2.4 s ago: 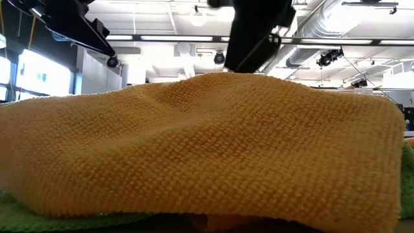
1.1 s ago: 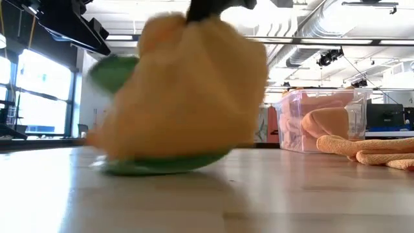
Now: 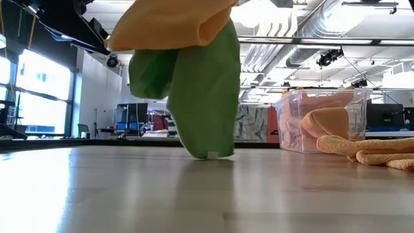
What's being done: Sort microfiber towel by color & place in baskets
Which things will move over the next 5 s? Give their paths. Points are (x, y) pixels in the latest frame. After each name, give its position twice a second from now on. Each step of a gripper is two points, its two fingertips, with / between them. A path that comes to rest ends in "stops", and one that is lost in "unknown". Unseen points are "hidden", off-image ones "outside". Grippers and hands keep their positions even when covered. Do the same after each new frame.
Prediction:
orange microfiber towel: (175, 16) (177, 27) (179, 100) (180, 146) (183, 134) (203, 77) (245, 38) (283, 46) (314, 69) (327, 89) (332, 102)
green microfiber towel: (195, 79) (198, 93) (203, 127) (206, 146) (205, 146) (203, 145) stops
robot's left gripper: (110, 53)/(102, 48) (110, 54)/(102, 48) (110, 54)/(102, 48) (111, 54)/(103, 48) (112, 54)/(105, 49) (112, 54)/(105, 49) (112, 54)/(105, 49) (119, 46)/(113, 40) (127, 46)/(123, 41) (135, 41)/(133, 36) (136, 48)/(134, 44)
robot's right gripper: outside outside (181, 24)/(194, 30) (176, 100)/(189, 97) (191, 116)/(192, 116) outside outside outside (310, 26)/(310, 26) (310, 69)/(310, 69) (315, 102)/(315, 102)

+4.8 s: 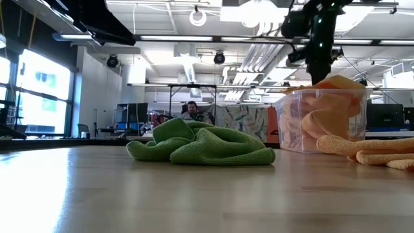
orange microfiber towel: (330, 97) (334, 108) (336, 114) (336, 110) stops
robot's left gripper: (136, 44)/(133, 39) (138, 58)/(136, 54) (139, 70)/(137, 67) (139, 69)/(137, 67) (140, 69)/(138, 67) (139, 70)/(137, 68) (139, 70)/(138, 67) (129, 78)/(124, 65) (155, 68)/(155, 59) (199, 80)/(205, 74) (200, 146)/(207, 149)
robot's right gripper: (314, 90)/(314, 90) (323, 122)/(323, 122) (329, 145)/(329, 145) (326, 124)/(326, 123) (315, 85)/(318, 85) (314, 55)/(316, 55) (311, 22)/(312, 22) (318, 24)/(318, 24) (328, 34)/(328, 34) (346, 63)/(346, 63) (357, 69)/(357, 69)

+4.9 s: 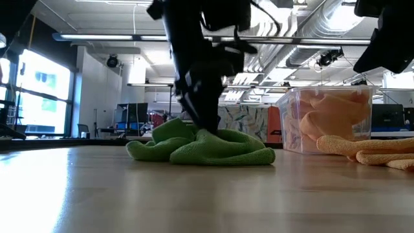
green microfiber towel: (202, 145) (198, 147) (150, 79) (36, 6) hidden hidden hidden hidden hidden hidden hidden
robot's left gripper: (204, 130)/(212, 133) (192, 170)/(198, 173) (165, 70)/(165, 69) outside outside outside outside outside outside outside outside
robot's right gripper: (355, 69)/(355, 69) (369, 71)/(369, 71) (368, 71)/(368, 71) (342, 66)/(342, 66) (307, 57)/(307, 57) (299, 51)/(299, 51) (299, 51)/(299, 51) (299, 52)/(299, 52) (301, 55)/(301, 55) (314, 78)/(314, 78) (365, 112)/(366, 118)

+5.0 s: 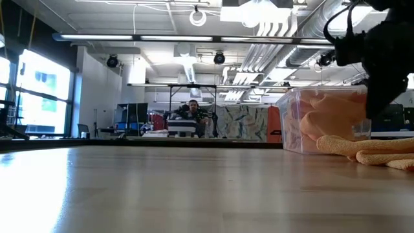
orange microfiber towel: (336, 107) (336, 107) (336, 107) (336, 107) (336, 107) (336, 107) (332, 111) (329, 114) (326, 115) (332, 119) (341, 119)
orange microfiber towel: (376, 152) (379, 151) (379, 150) (360, 138) (316, 80) (304, 56) (311, 74) (319, 93) (321, 101) (329, 107) (340, 104)
clear plastic bin: (326, 120) (326, 120) (326, 120) (326, 120) (326, 120) (325, 120) (322, 120) (319, 120) (317, 120) (322, 120) (331, 119)
robot's left gripper: outside (182, 48)/(186, 42) (203, 72)/(209, 65) (160, 80)/(161, 74) (150, 75)/(149, 69) (152, 74)/(150, 68) (153, 75)/(152, 69) (153, 76)/(154, 70) stops
robot's right gripper: (365, 112)/(366, 118) outside outside (383, 148)/(382, 149) (298, 46)/(298, 46) (299, 42)/(299, 42) (313, 101)/(313, 101) (314, 119)/(314, 119) (305, 112)/(305, 112) (319, 135)/(319, 135) (326, 127)/(326, 126)

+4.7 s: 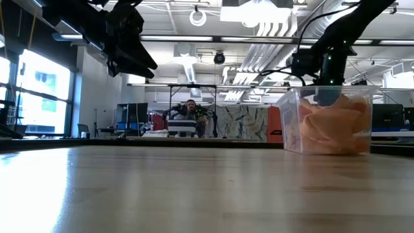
orange microfiber towel: (336, 122) (343, 118) stops
orange microfiber towel: (335, 110) (342, 100) (345, 96) stops
clear plastic bin: (326, 120) (334, 119) stops
robot's left gripper: (153, 76)/(156, 69) (153, 76)/(156, 69) (153, 76)/(156, 69) (154, 76)/(156, 69) (154, 76)/(156, 70) (154, 76)/(156, 70) (154, 76)/(156, 70) (154, 76)/(156, 70) (154, 76)/(156, 70) (154, 76)/(156, 70) (160, 53)/(160, 53)
robot's right gripper: (325, 134)/(325, 134) (328, 116)/(327, 114) (333, 88)/(336, 86) (314, 61)/(314, 62) (293, 39)/(293, 39) (292, 39)/(292, 39) (313, 36)/(313, 36) (322, 47)/(322, 47) (329, 53)/(329, 53) (330, 63)/(330, 63) (330, 63)/(330, 63)

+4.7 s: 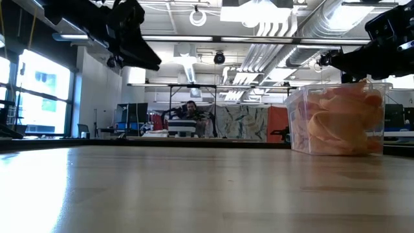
robot's left gripper: (158, 70)/(160, 65) (153, 44)/(153, 44) (125, 35)/(125, 35) (106, 35)/(106, 35) (93, 34)/(93, 34) (95, 47)/(95, 47) (95, 52)/(95, 52) stops

